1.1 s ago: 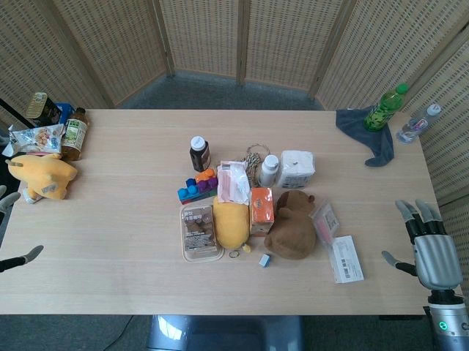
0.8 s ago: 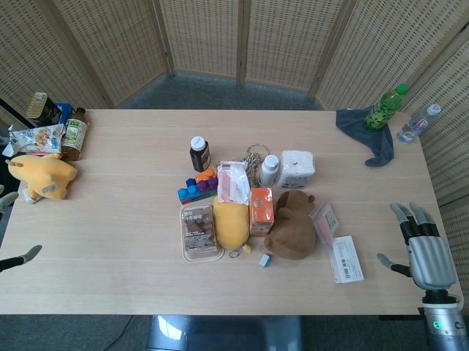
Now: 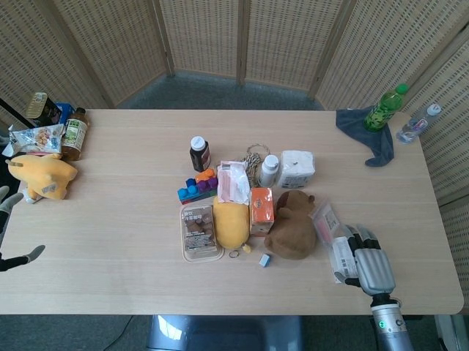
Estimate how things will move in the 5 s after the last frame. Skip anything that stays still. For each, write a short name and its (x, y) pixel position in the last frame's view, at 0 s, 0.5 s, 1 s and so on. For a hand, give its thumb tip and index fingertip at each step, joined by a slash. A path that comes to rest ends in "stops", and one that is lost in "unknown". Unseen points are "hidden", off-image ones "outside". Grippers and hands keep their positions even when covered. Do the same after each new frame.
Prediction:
white box with barcode: (346, 260) (344, 259) (345, 259) (349, 258) (350, 258) (351, 257) (355, 255) (357, 254) stops
left robot hand: (45, 246)/(23, 195) (45, 246)/(23, 195) (47, 247)/(26, 196) (50, 249)/(30, 197) stops
right robot hand: (335, 273)/(342, 225) (326, 276)/(332, 229) (333, 274)/(340, 228) (350, 270)/(359, 224) (348, 273)/(357, 227) (343, 276)/(351, 231) (359, 271)/(368, 225) (359, 270)/(368, 224) (348, 271)/(356, 226) (348, 268)/(357, 224) (351, 263)/(360, 226)

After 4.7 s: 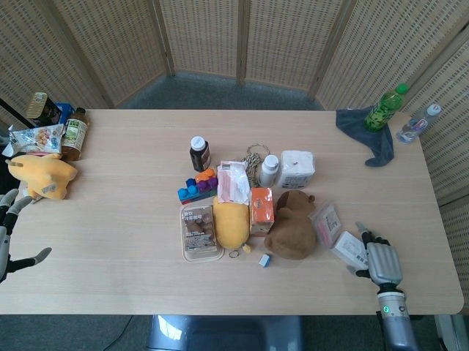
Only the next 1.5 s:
white box with barcode: (356, 254) (362, 253) (368, 238) (347, 213)
right robot hand: (347, 266)/(357, 222) (353, 261)/(362, 228) (357, 246)/(368, 213) (337, 226)/(348, 188)

